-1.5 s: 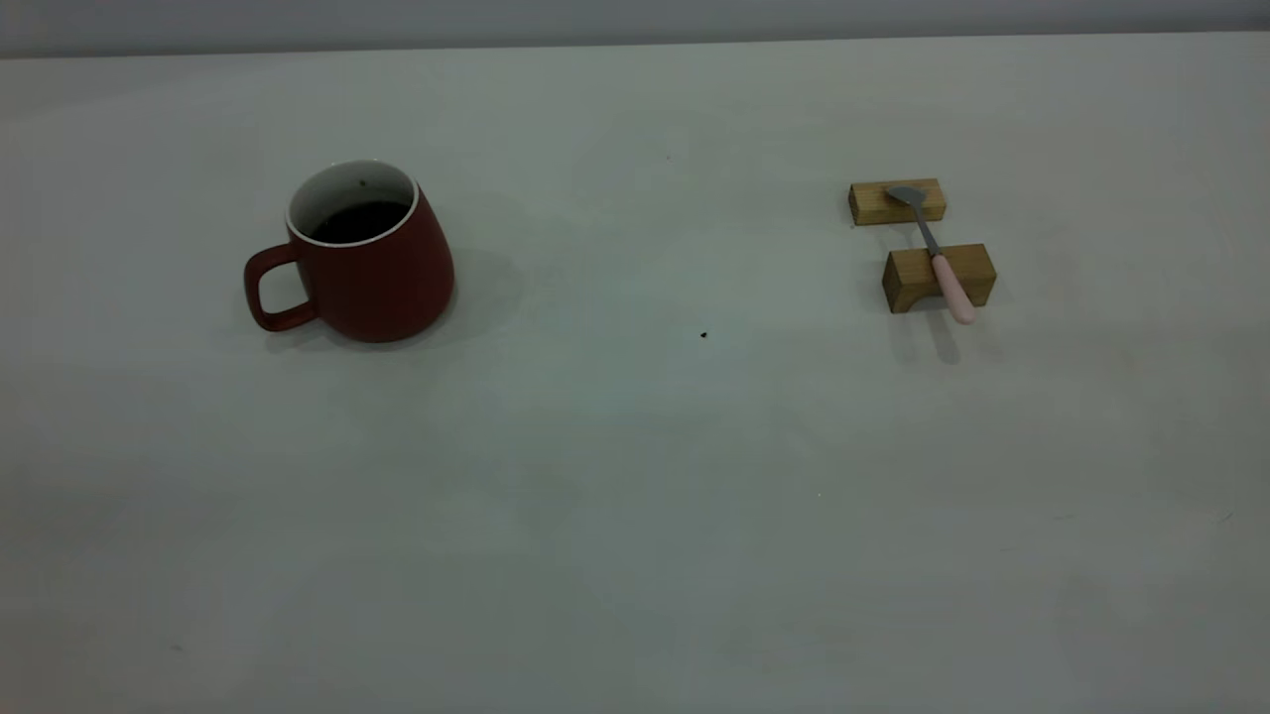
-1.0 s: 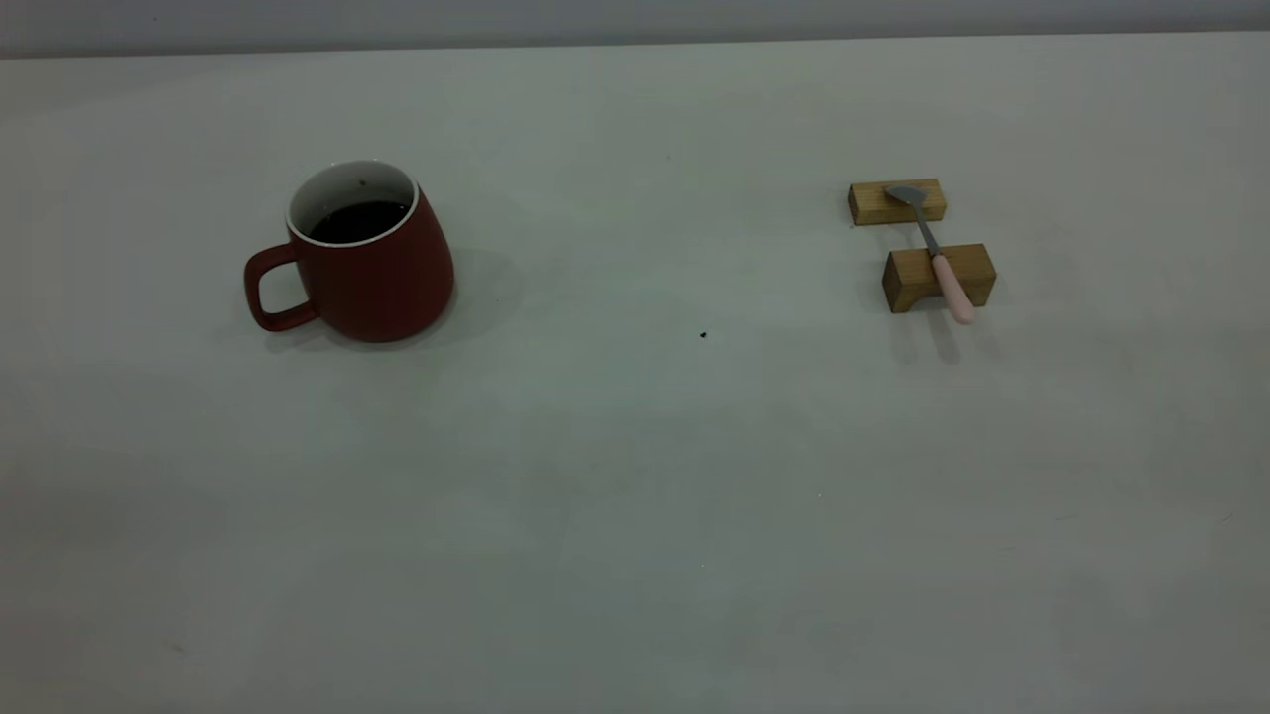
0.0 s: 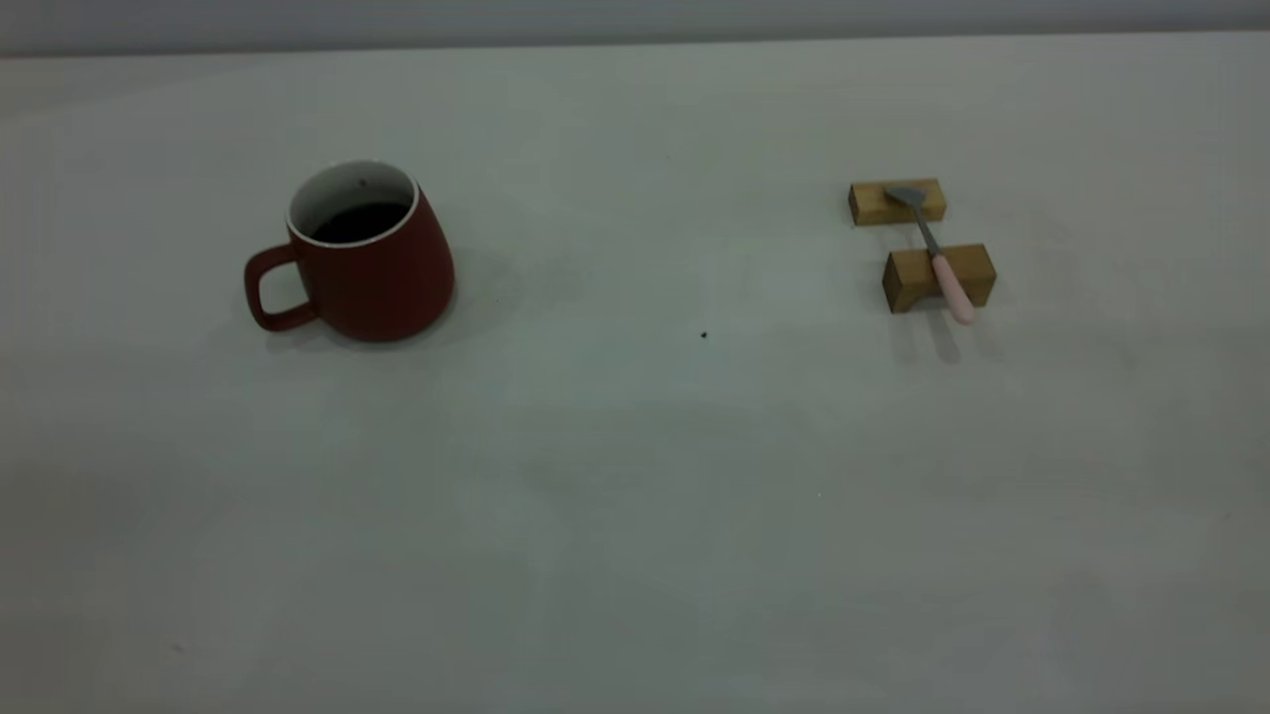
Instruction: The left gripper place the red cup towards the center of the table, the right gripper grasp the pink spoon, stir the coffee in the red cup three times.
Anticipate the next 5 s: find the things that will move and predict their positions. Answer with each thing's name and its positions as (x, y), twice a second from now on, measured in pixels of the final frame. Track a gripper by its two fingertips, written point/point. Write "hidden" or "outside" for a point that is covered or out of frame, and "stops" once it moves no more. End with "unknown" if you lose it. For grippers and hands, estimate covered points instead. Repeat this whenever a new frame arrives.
red cup: (355, 252) (355, 252) (355, 252) (386, 250) (457, 245) (527, 241) (578, 238) (599, 240) stops
robot's left gripper: outside outside outside (107, 100)/(144, 133) (255, 198)/(259, 239) (373, 188)/(375, 232) (500, 188)/(508, 233) outside outside outside outside

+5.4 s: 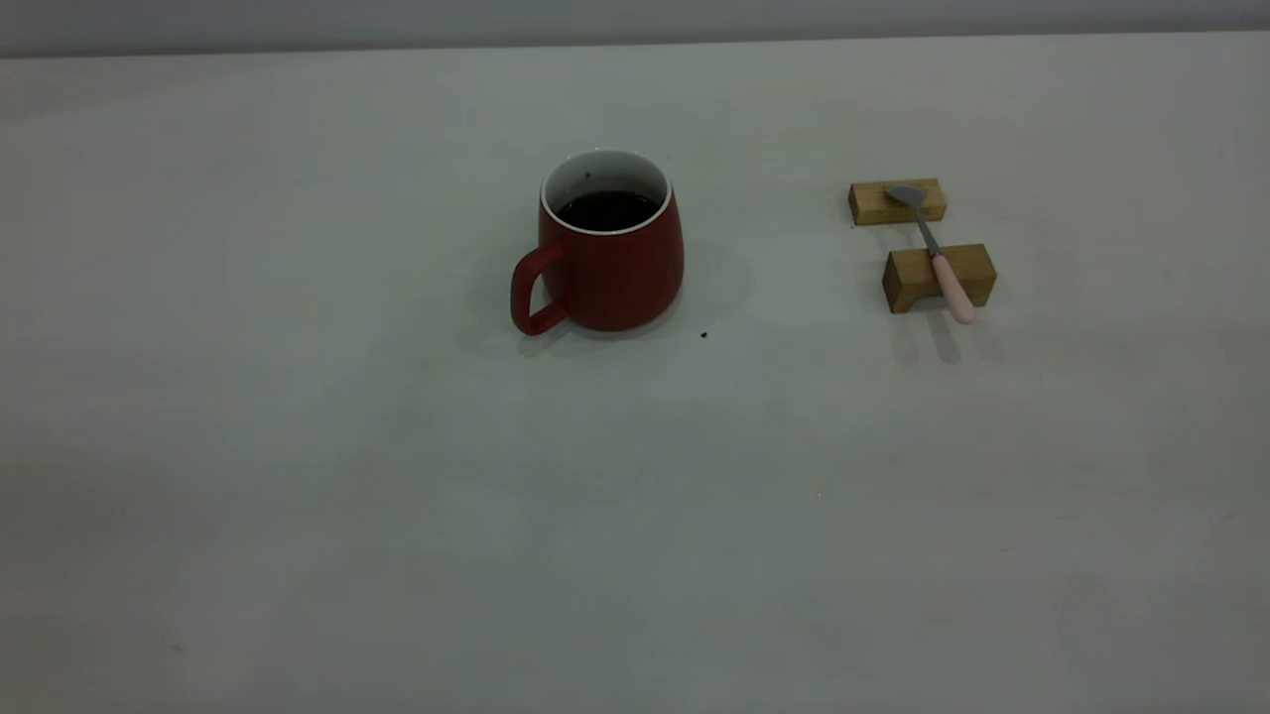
pink-handled spoon: (935, 254) (935, 254) (935, 254) (935, 254) (935, 254) (945, 253) (954, 252) (886, 163) hidden hidden hidden
robot's right gripper: outside outside (1263, 40)/outside (1024, 152)/(1114, 167) (919, 220)/(1000, 222) (926, 275)/(1005, 273) (933, 320)/(994, 317) (954, 238)/(970, 238) (636, 38)/(647, 60) outside outside

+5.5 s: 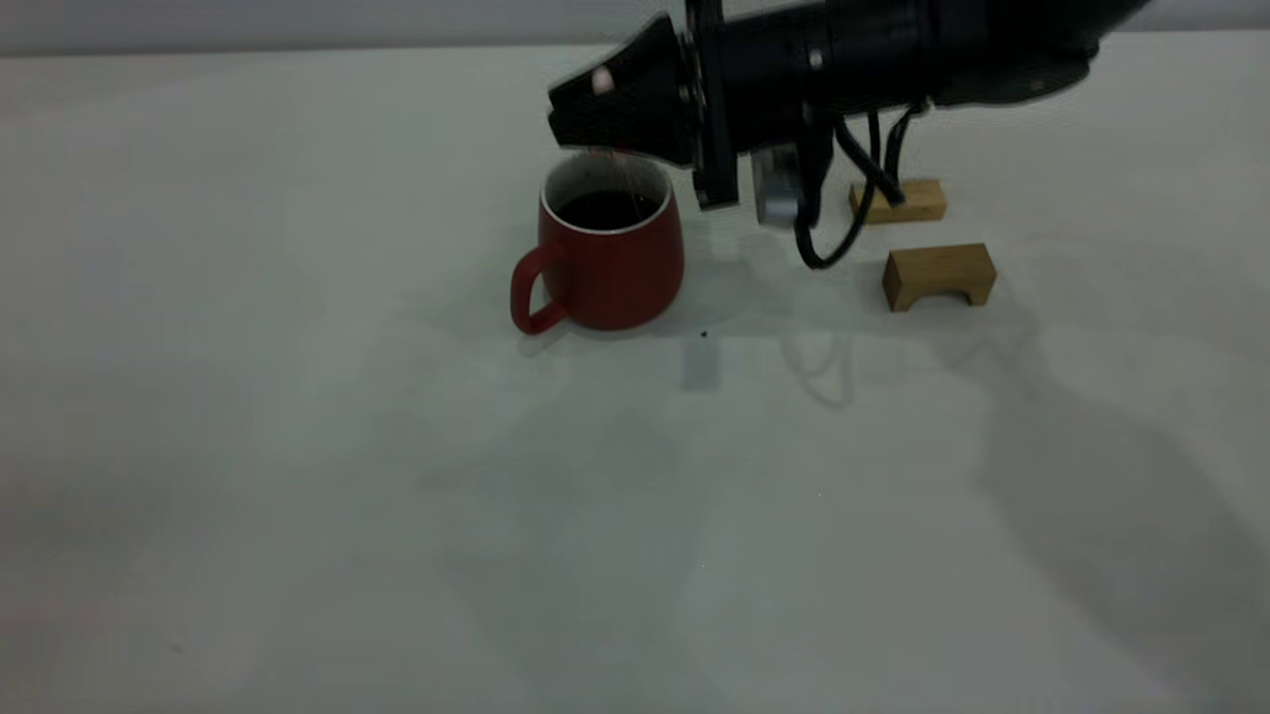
pink-handled spoon: (627, 165) (605, 169) (606, 181) (626, 178) (611, 179) (582, 189) (620, 172) (576, 195) (576, 190) stops
robot's right gripper: (564, 108)/(563, 122) (507, 133)/(507, 148) (590, 122)/(590, 136) (517, 97)/(517, 113) (580, 127)/(579, 141) (523, 138)/(520, 149) (567, 116)/(565, 126) (576, 138)/(593, 214) (576, 22)/(643, 117) outside outside

